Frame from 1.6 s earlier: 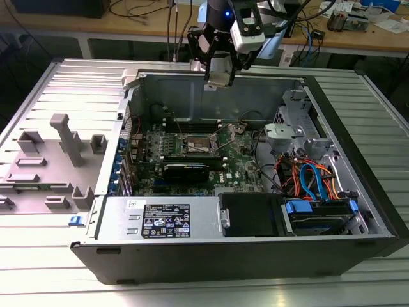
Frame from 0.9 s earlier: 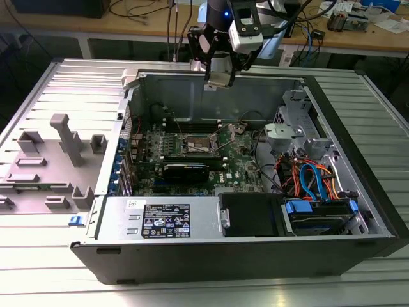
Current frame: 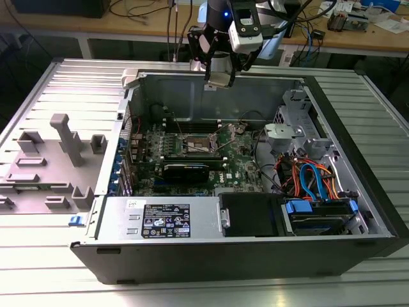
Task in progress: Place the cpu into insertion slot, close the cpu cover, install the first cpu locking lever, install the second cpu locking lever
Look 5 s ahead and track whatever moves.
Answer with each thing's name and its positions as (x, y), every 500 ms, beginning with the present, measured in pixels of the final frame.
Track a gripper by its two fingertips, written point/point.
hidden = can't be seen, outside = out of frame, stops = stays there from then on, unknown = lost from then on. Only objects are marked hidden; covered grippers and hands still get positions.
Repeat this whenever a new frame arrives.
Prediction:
silver CPU chip: (219, 80) (219, 80) (218, 82) (217, 84) (217, 86) (216, 88) (215, 90) (215, 90) (215, 91) (215, 92) (215, 94)
gripper: (229, 83)/(209, 79) (229, 84)/(209, 79) (228, 85)/(208, 80) (228, 87)/(208, 82) (227, 90)/(208, 85) (226, 93)/(207, 87) (226, 94)/(207, 88) (226, 94)/(207, 89) (226, 94)/(207, 89) (226, 95)/(207, 90) (226, 98)/(207, 92)

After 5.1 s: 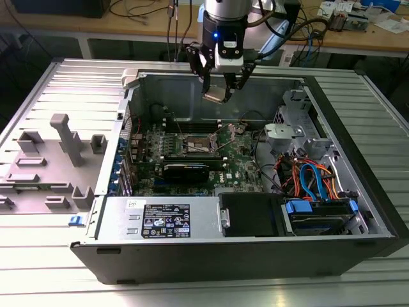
silver CPU chip: (215, 95) (215, 97) (215, 99) (215, 99) (215, 99) (215, 99) (215, 99) (215, 100) (215, 102) (215, 104) (214, 106)
gripper: (226, 99)/(207, 92) (225, 102)/(208, 95) (225, 104)/(208, 97) (225, 104)/(208, 97) (225, 104)/(208, 97) (225, 104)/(208, 97) (225, 105)/(208, 97) (225, 105)/(209, 97) (224, 107)/(208, 98) (224, 109)/(208, 100) (223, 111)/(208, 102)

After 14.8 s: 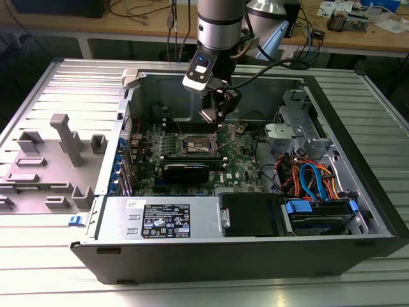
gripper: (218, 120)/(207, 109) (218, 121)/(207, 109) (217, 122)/(208, 110) (210, 127)/(204, 115) stops

